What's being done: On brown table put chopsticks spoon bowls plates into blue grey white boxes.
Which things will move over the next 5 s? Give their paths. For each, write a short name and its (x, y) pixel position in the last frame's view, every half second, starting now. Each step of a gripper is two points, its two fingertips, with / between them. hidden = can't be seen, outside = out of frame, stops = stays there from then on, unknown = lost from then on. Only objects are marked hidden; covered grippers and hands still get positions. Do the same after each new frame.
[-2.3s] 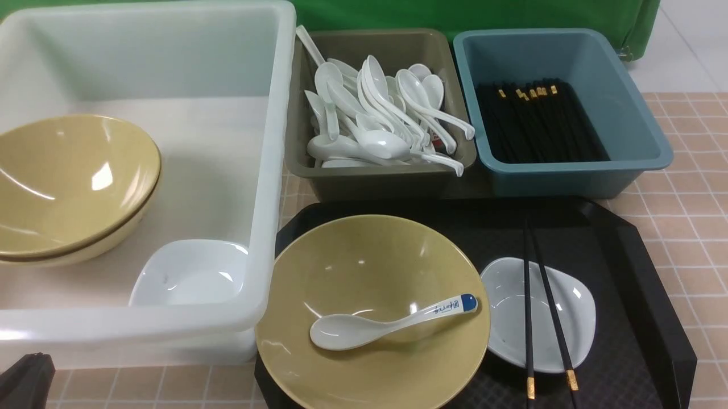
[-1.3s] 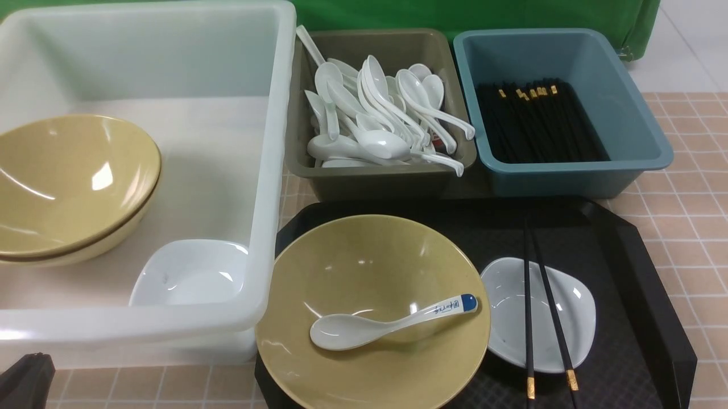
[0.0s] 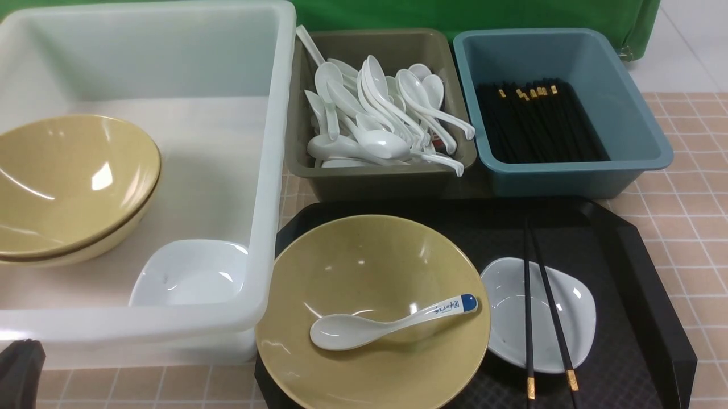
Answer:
black chopstick with gold band: (529, 312) (529, 312) (529, 312) (529, 312) (529, 312) (529, 312) (530, 313) (537, 316) (555, 293) (569, 191) (565, 68)
black chopstick with gold band: (553, 314) (553, 314) (553, 314) (553, 314) (553, 314) (553, 314) (553, 314) (552, 316) (562, 292) (575, 190) (572, 68)
robot's left gripper: (30, 352)/(30, 352) outside outside outside (35, 292)/(35, 292) (271, 324)/(271, 324) (274, 341)/(274, 341) (273, 339)/(273, 339) (282, 320)/(282, 320) (361, 221)/(361, 221) (415, 59)/(415, 59)
robot's right gripper: outside outside outside outside outside (559, 293)/(577, 285) (509, 311)/(563, 294) (525, 318)/(547, 311) (544, 320)/(557, 314) (555, 168)/(569, 162) (542, 35)/(556, 33)

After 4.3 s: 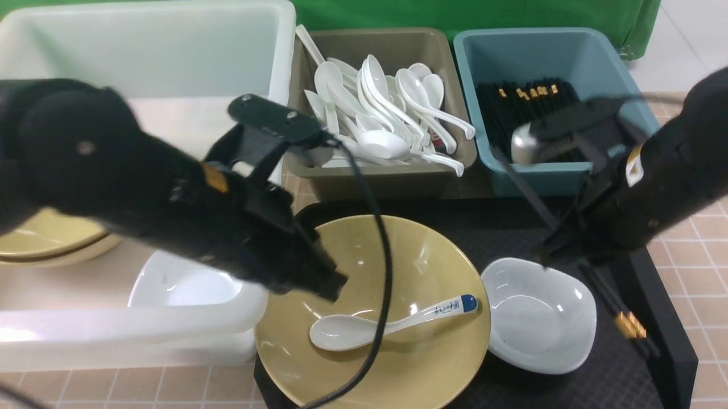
black chopstick with gold band: (571, 252) (566, 99) hidden hidden hidden hidden hidden hidden hidden (553, 127) (553, 127)
black chopstick with gold band: (577, 251) (573, 99) hidden hidden hidden hidden hidden hidden hidden (561, 126) (561, 126)
white spoon with blue tip: (387, 324) (389, 326) (389, 326) (389, 326) (389, 326) (389, 326) (383, 312) (394, 237) (405, 162) (415, 87) (415, 87)
robot's left gripper: (324, 272)/(324, 272) (416, 94)/(416, 94) (401, 87)/(401, 87) (350, 104)/(350, 104) (226, 230)/(226, 230) (246, 252)/(246, 252) (250, 229)/(250, 229) (237, 127)/(238, 127) (290, 99)/(290, 99) (318, 123)/(318, 123) (365, 185)/(379, 197)
robot's right gripper: (558, 259)/(572, 252) (552, 49)/(567, 45) (545, 87)/(562, 86) (536, 79)/(573, 66) (457, 286)/(468, 242) (427, 353)/(417, 307) (420, 325)/(417, 311) (418, 126)/(422, 113) (394, 28)/(415, 15) (441, 15)/outside (574, 20)/(581, 11)

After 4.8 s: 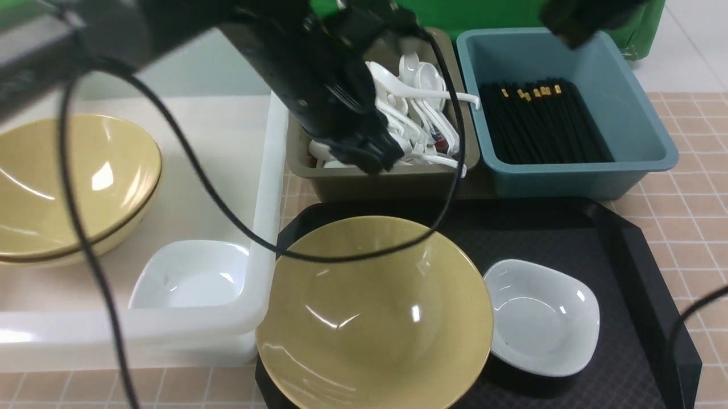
large yellow bowl: (373, 315) (374, 316) (354, 270) (311, 170) (256, 104) (169, 134) (82, 163) (41, 174) (45, 175) (50, 176) (52, 176)
small white dish: (541, 317) (541, 317) (546, 316) (557, 313) (564, 311) stops
robot's left gripper: (371, 161)/(377, 166) (353, 200)/(374, 220) (360, 254)/(370, 262) (352, 160)/(352, 160) (69, 42)/(70, 42) outside outside outside (158, 34)/(159, 34) (451, 199)/(451, 199) (483, 227)/(495, 237)
robot's right gripper: (551, 28)/(563, 14) (576, 63)/(582, 55) (567, 70)/(572, 62) (536, 27)/(542, 19) (362, 29)/(366, 18) (350, 39)/(353, 27) (349, 44)/(353, 31) (377, 46)/(381, 33) (517, 69)/(525, 59) (644, 170)/(656, 160) (691, 263)/(704, 253)

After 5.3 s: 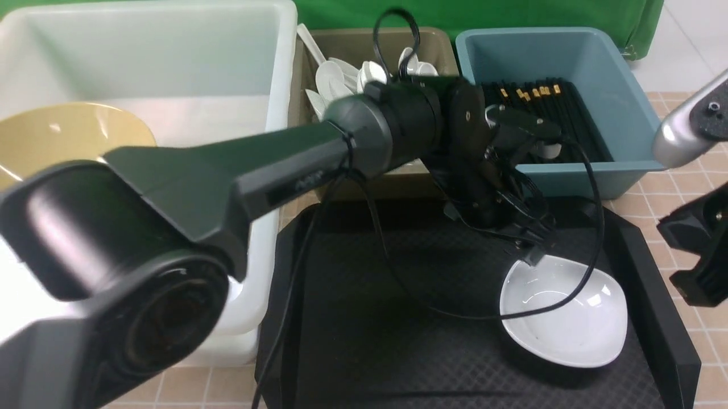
small white dish: (564, 311) (547, 294) (481, 264) (343, 241) (206, 217) (174, 230) (180, 256) (187, 276) (191, 281) stops
robot's left gripper: (502, 233)/(538, 256) (542, 275)/(549, 279) (463, 141)/(463, 141) (166, 47)/(166, 47) (126, 153)/(126, 153) (148, 199)/(148, 199) (156, 218)/(169, 223) (100, 119)/(138, 129) (13, 171)/(13, 171) outside (1, 306)/(2, 306)
robot's right gripper: (669, 235)/(682, 225) (651, 207)/(664, 195) (638, 182)/(652, 170) (444, 168)/(451, 155) (379, 165)/(381, 162) (381, 168)/(383, 164) (382, 170)/(384, 166) (399, 165)/(400, 161) (482, 119)/(485, 115) (637, 161)/(640, 155) (663, 185)/(667, 178)

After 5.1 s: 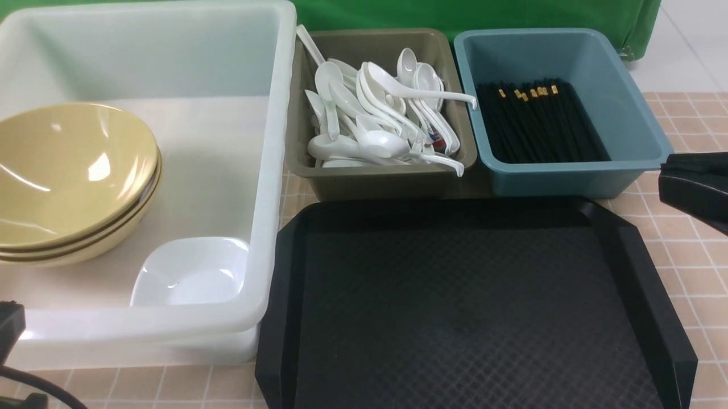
robot's left gripper: (8, 315)/(8, 315) (10, 319)/(10, 319) (10, 320)/(11, 320) (10, 320)/(11, 320) (11, 322)/(12, 322) (11, 322)/(12, 322) (11, 322)/(12, 322) (11, 322)/(12, 322) outside (10, 327)/(10, 327) (39, 366)/(39, 366)
robot's right gripper: (663, 185)/(667, 178) (658, 192)/(662, 184) outside outside outside stops

